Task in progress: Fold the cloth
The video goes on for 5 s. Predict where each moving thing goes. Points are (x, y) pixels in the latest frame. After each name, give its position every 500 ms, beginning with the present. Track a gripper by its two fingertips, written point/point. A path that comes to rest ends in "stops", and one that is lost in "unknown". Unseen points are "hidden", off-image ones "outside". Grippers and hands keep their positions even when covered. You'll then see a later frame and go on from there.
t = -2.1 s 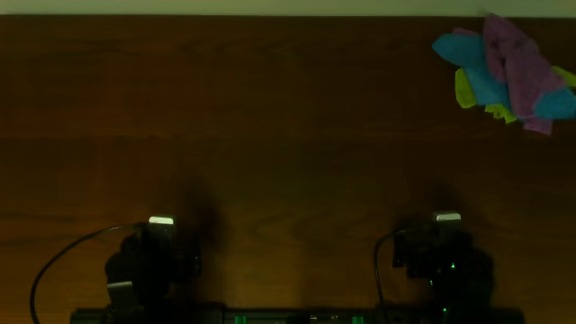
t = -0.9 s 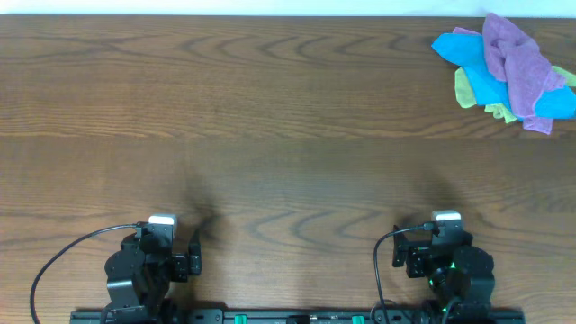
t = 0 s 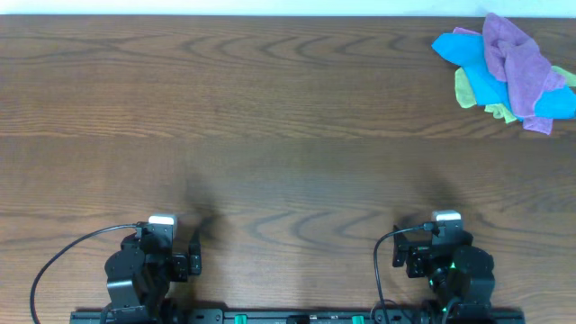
robot's right gripper: (395, 228)/(441, 225) (395, 228)/(439, 228) (428, 207)/(474, 224) (455, 195)/(498, 223) (490, 163)/(531, 197) (500, 130)/(542, 158) (500, 99)/(543, 122) (497, 90)/(538, 112) (525, 51)/(567, 73) (513, 55)/(550, 77) (505, 50)/(539, 72)

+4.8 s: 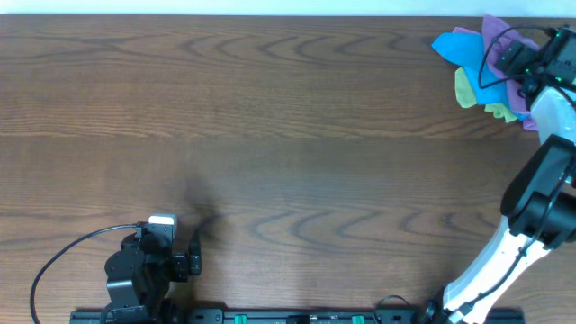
purple cloth: (517, 63) (515, 64) (511, 63) (504, 62) (491, 73) (424, 90) (374, 103) (344, 129) (318, 159) (311, 155) (323, 132)
robot's right gripper: (509, 50)/(544, 72) (499, 51)/(532, 73) (503, 68)/(514, 75) (505, 71)/(505, 71) (489, 71)/(489, 71) (417, 82)/(417, 82) (375, 91)/(375, 91) (340, 115)/(340, 115) (323, 145)/(323, 145) (321, 139)/(321, 139) (329, 117)/(360, 107)

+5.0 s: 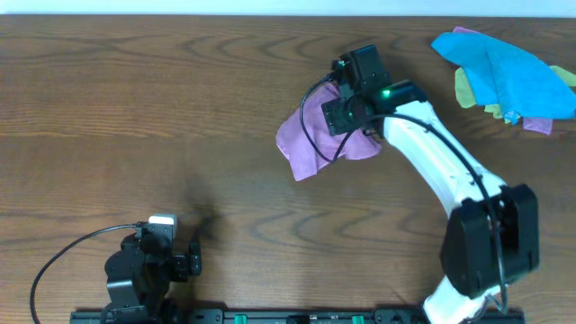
robot's left gripper: (153, 229)/(197, 232) (153, 229)/(197, 232) (153, 229)/(197, 232) (153, 228)/(197, 231) (166, 217)/(208, 224) (164, 212)/(204, 209) (166, 155)/(204, 147) (190, 106)/(225, 104) (223, 117)/(255, 110) (236, 119)/(266, 105) (247, 129)/(278, 114)
robot's right gripper: (329, 117)/(360, 107) (343, 116)/(383, 109) (356, 133)/(391, 145) (372, 123)/(400, 144) (362, 135)/(386, 155) (366, 129)/(389, 149) (367, 127)/(389, 148) (366, 126)/(387, 147) (364, 123)/(382, 145) (365, 130)/(377, 147) (368, 148)/(370, 150)

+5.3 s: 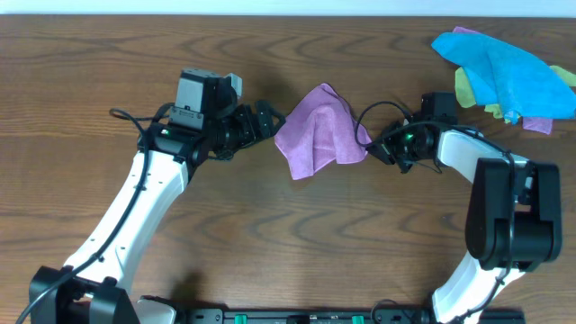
purple cloth: (320, 132) (320, 132) (320, 132) (320, 132) (320, 132) (319, 132) (316, 131) (319, 139) (324, 167) (328, 199) (329, 216)
robot's left gripper: (251, 137)/(283, 121) (270, 163)/(299, 139) (277, 186)/(302, 160) (279, 177)/(301, 153) (279, 170)/(298, 149) (293, 168)/(299, 161) (293, 159)/(293, 158) (284, 156)/(285, 156) (281, 185)/(281, 184) (274, 201)/(275, 201) (268, 212)/(269, 211)
robot's right gripper: (369, 150)/(369, 150) (369, 150)/(369, 150) (367, 150)/(367, 150) (367, 150)/(367, 150) (367, 150)/(367, 150) (366, 150)/(366, 150) (365, 153)/(365, 153) (371, 160)/(371, 160) (382, 167)/(382, 167) (397, 198)/(397, 198) (406, 204)/(406, 204)

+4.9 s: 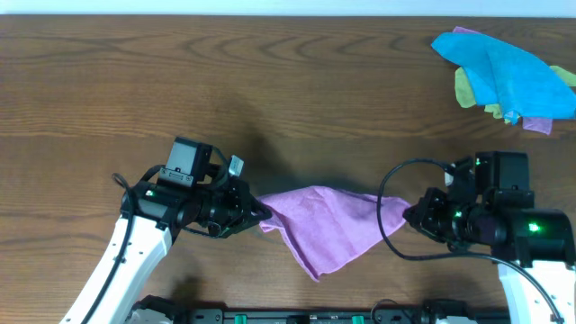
purple cloth: (330, 226) (325, 176) (318, 120) (312, 124) (304, 132) (295, 159) (300, 149) (305, 139) (309, 131) stops
robot's left gripper: (269, 215)/(269, 215) (257, 171)/(258, 170) (255, 101)/(255, 101) (252, 105)/(252, 105) (248, 109)/(248, 109) (237, 131)/(238, 131) (240, 122)/(241, 122) (243, 99)/(243, 99) (225, 114)/(258, 100) (250, 153)/(282, 132) (272, 184)/(303, 162)
robot's right gripper: (406, 213)/(406, 213) (402, 159)/(402, 159) (395, 134)/(395, 134) (375, 139)/(375, 139) (369, 145)/(369, 145) (370, 171)/(370, 171) (364, 155)/(364, 155) (371, 132)/(371, 132) (379, 132)/(379, 132) stops

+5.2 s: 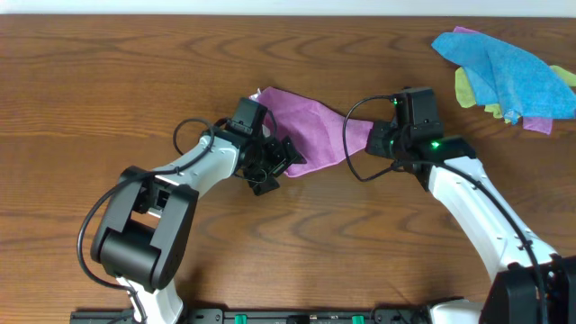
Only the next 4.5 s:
purple cloth: (309, 131) (309, 131) (309, 131) (307, 133) (293, 143) (289, 164) (305, 200) (322, 218) (326, 217) (329, 206)
robot's left gripper: (279, 184)/(306, 162) (286, 188)/(304, 170) (283, 181)/(294, 171) (281, 177)/(282, 177) (244, 167)/(244, 167) (241, 179)/(241, 178) (229, 207)/(230, 206) (227, 212)/(228, 212) (244, 210)/(247, 207) (265, 229)/(274, 215)
robot's right gripper: (378, 136)/(378, 136) (378, 136)/(378, 136) (377, 137)/(377, 137) (377, 140)/(377, 140) (368, 161)/(368, 161) (358, 183)/(358, 183) (388, 230)/(388, 230) (394, 225)/(394, 225) (366, 171)/(366, 171) (361, 144)/(361, 144)

